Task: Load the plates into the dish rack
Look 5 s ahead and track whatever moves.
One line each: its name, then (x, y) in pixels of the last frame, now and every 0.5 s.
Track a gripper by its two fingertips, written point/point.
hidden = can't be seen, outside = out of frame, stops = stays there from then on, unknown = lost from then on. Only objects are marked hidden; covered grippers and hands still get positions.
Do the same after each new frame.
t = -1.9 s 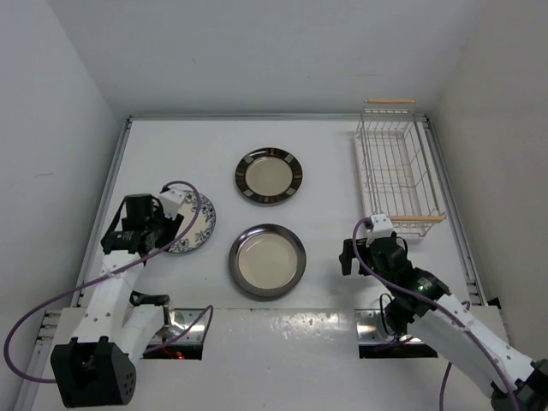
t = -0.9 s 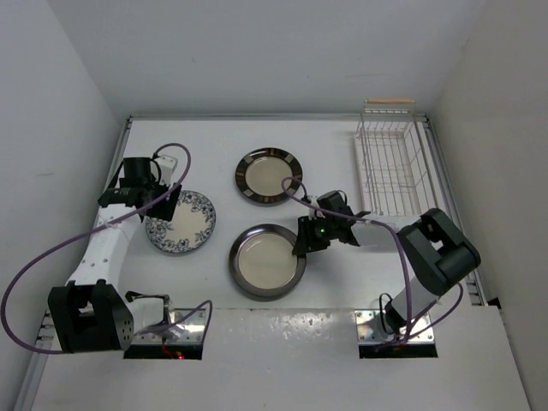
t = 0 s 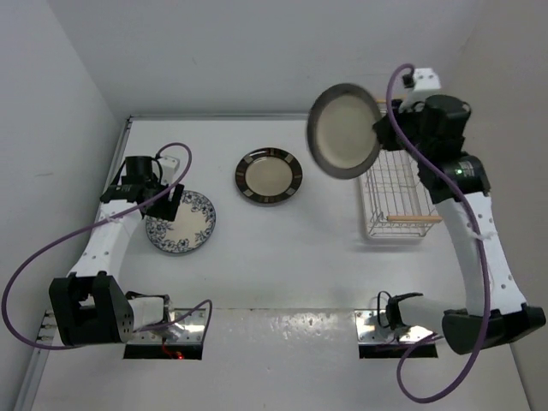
cream plate with silver rim: (344, 131) (417, 164) (418, 184) (418, 184) (420, 182) stops
blue floral plate: (181, 222) (181, 222) (181, 222) (181, 222) (182, 222) (207, 232) (227, 234) (230, 225) (347, 135) (395, 145) (400, 175)
robot's left gripper: (148, 206)/(172, 214) (149, 205)/(174, 213) (149, 205)/(174, 213) (141, 215)/(169, 222) (145, 231)/(162, 230) (180, 230)/(180, 230) (212, 209)/(212, 209) (207, 194)/(212, 201) (160, 177)/(185, 183) (161, 181)/(186, 187) (162, 183)/(187, 189)
robot's right gripper: (376, 125)/(378, 125) (441, 146)/(442, 146) (435, 165)/(437, 164) (425, 165)/(441, 161) (410, 151)/(443, 145) (378, 153)/(410, 144) (268, 223)/(285, 210) (252, 222)/(253, 221) (350, 128)/(353, 128) (419, 166)/(421, 166) (416, 184)/(419, 183)

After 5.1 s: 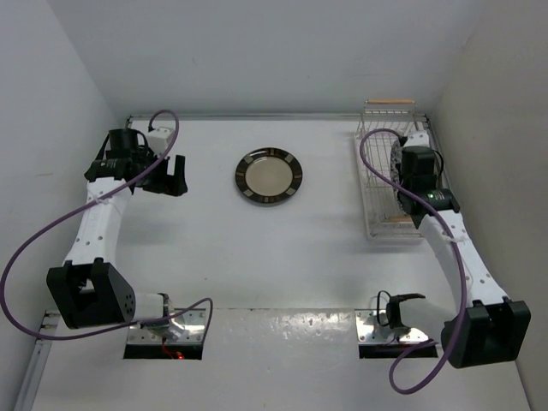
blue floral plate: (402, 174) (406, 175) (406, 177) (408, 182) stops
plate with dark striped rim: (269, 176) (269, 176) (269, 176) (269, 176) (269, 176) (269, 176) (266, 174) (264, 171) (285, 159) (355, 141) (401, 156)
robot's left gripper: (161, 183)/(187, 188) (162, 184)/(187, 190) (162, 185)/(187, 190) (162, 185)/(187, 190) (161, 185)/(187, 190) (156, 187)/(182, 192) (151, 190)/(178, 194) (150, 192)/(176, 195) (151, 191)/(177, 195) (156, 190)/(182, 195) (158, 190)/(183, 194)
robot's right gripper: (420, 183)/(422, 183) (422, 184)/(425, 184) (419, 186)/(422, 186) (414, 187)/(432, 185) (412, 150)/(444, 148) (307, 155)/(328, 155) (290, 179)/(306, 184) (289, 176)/(290, 177) (307, 151)/(308, 151) (382, 116)/(383, 116) (428, 113)/(429, 113)

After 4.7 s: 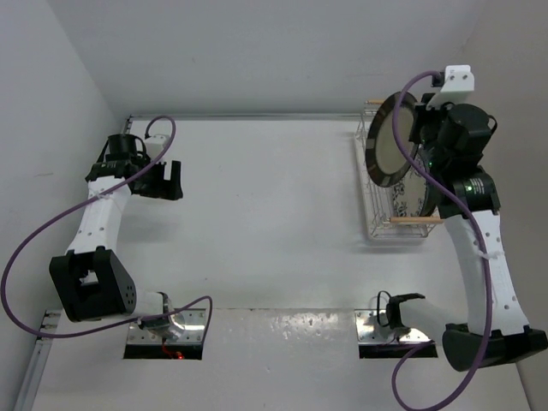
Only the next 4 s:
plate with dark striped rim: (392, 140) (407, 169) (405, 178) stops
robot's left gripper: (157, 190)/(183, 195) (158, 190)/(183, 194) (159, 190)/(184, 194) (159, 190)/(184, 194) (159, 190)/(184, 195) (158, 191)/(184, 195) (152, 200)/(178, 205) (154, 221)/(179, 228) (154, 221)/(179, 228)
robot's right gripper: (417, 108)/(418, 108) (422, 129)/(423, 129) (412, 149)/(413, 149) (409, 157)/(409, 157) (406, 154)/(420, 150) (393, 144)/(430, 135) (360, 209)/(388, 212) (361, 211)/(385, 216) (356, 237)/(382, 241)

